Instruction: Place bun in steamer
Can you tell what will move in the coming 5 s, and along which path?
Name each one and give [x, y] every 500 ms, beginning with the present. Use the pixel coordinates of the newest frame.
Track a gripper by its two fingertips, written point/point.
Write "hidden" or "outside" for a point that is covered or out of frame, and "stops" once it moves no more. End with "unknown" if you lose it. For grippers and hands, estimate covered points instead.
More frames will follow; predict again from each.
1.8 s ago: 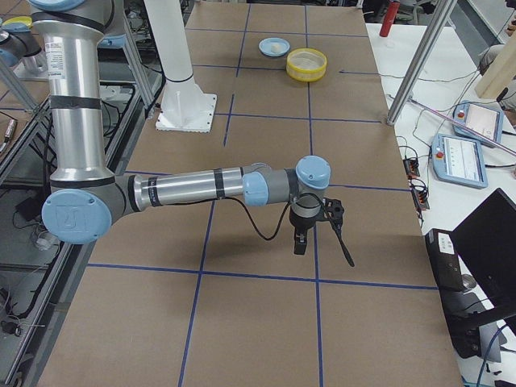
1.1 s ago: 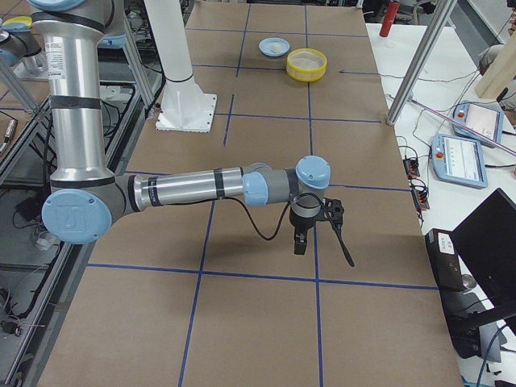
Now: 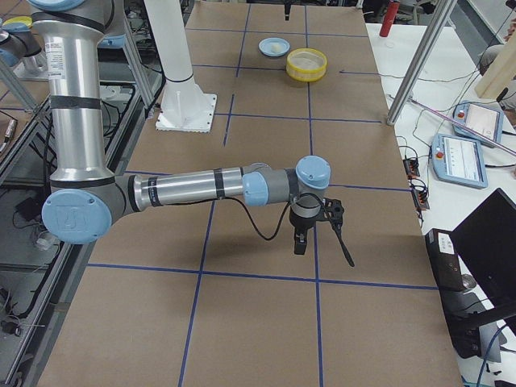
white bun: [275, 48] [275, 48] [275, 48] [275, 48] [275, 48] [275, 48] [275, 48] [275, 48] [275, 46] [277, 35] [288, 35]
robot's left gripper: [287, 17]/[286, 24] [280, 33]/[279, 40] [276, 41]/[275, 49] [277, 45]/[276, 52] [278, 46]/[277, 54] [276, 47]/[274, 55] [275, 50]/[274, 55] [274, 52]/[274, 54] [274, 50]/[273, 52] [274, 40]/[274, 42] [289, 28]/[289, 30]

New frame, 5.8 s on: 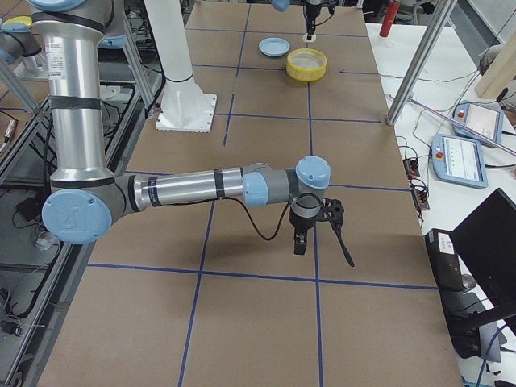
white bun: [309, 38] [307, 47] [305, 56] [303, 62] stops
robot's left gripper: [307, 41]/[308, 43] [306, 59]/[306, 61] [302, 63]/[302, 65] [301, 63]/[302, 67] [301, 59]/[303, 68] [303, 55]/[304, 63] [310, 30]/[310, 38] outside/[312, 3] outside/[290, 1] outside/[284, 4] outside/[283, 5]

